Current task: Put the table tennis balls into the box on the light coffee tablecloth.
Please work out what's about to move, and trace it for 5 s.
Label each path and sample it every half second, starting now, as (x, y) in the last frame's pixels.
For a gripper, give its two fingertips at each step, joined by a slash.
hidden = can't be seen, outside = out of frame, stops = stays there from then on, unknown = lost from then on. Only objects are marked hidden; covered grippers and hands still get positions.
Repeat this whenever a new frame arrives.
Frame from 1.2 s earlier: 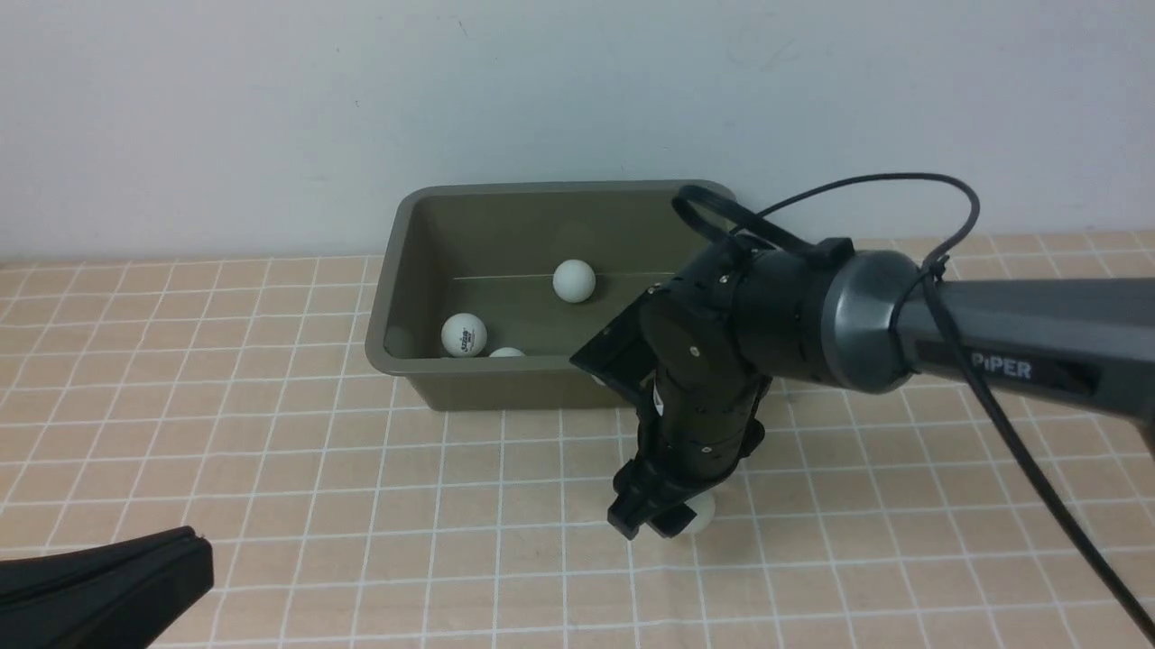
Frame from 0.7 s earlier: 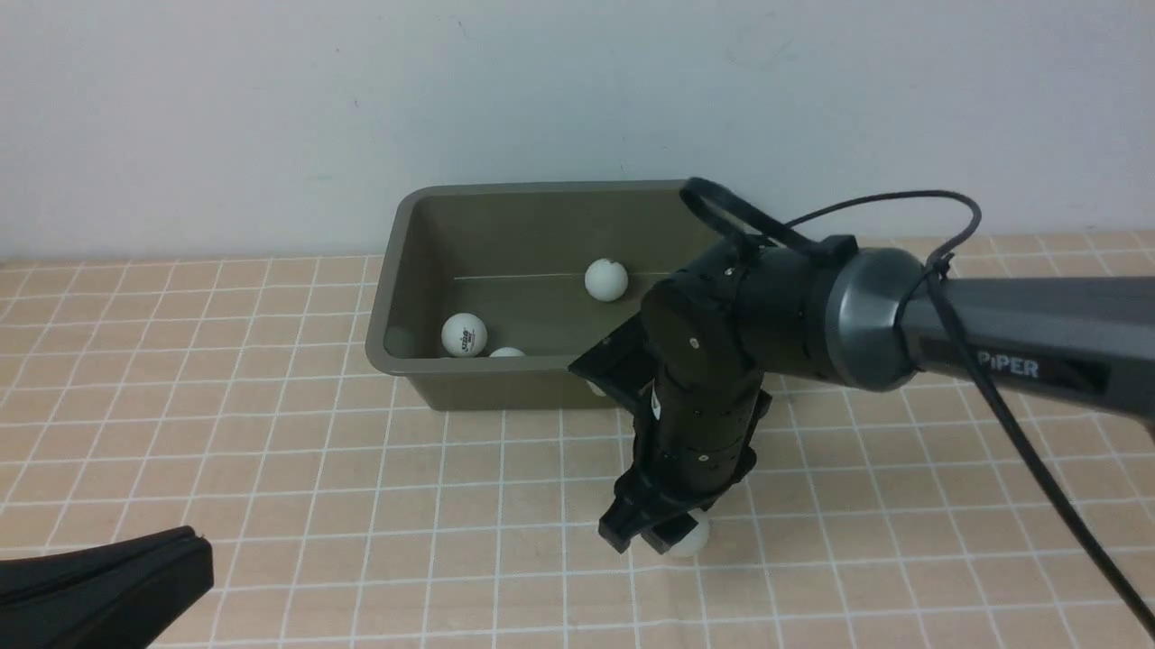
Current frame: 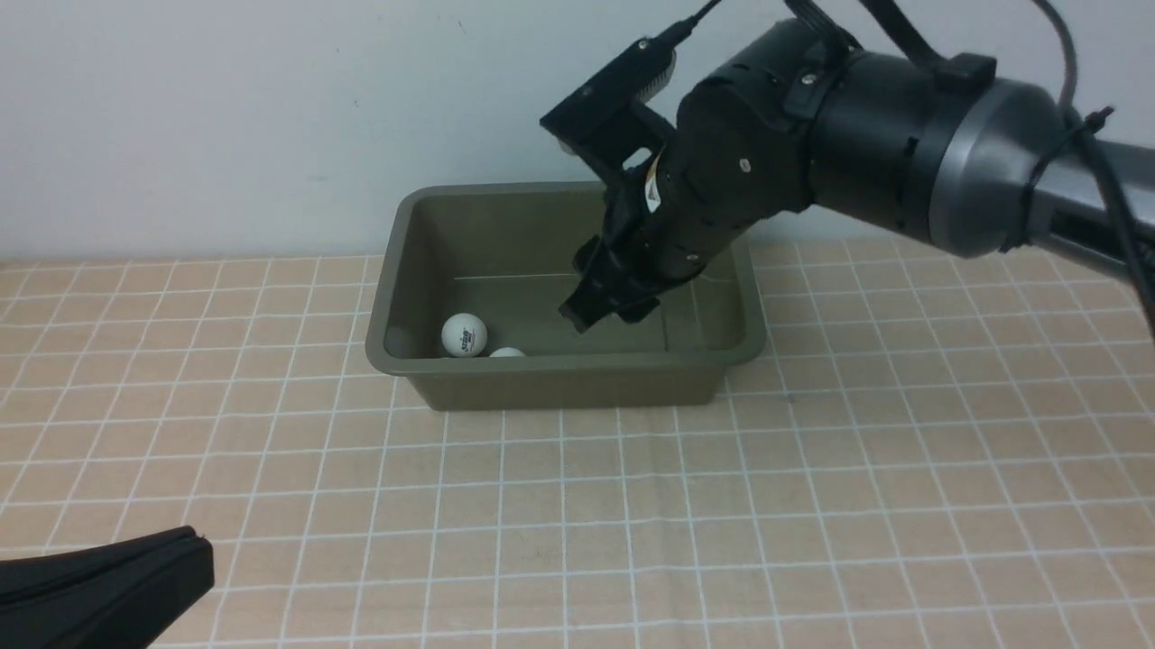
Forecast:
white table tennis ball: hidden (655, 350) (618, 339) (573, 312) (556, 293) (555, 309) (562, 336) (565, 347) (563, 343) (556, 333) (549, 333)
robot's left gripper: (200, 559)/(200, 559) (200, 558)/(200, 558) (201, 558)/(201, 558) (201, 558)/(201, 558) (201, 557)/(201, 557) (1, 566)/(1, 566) outside outside stops
robot's right gripper: (600, 300)/(638, 266) (648, 295)/(688, 266) (662, 248)/(699, 219) outside outside outside outside outside outside outside outside

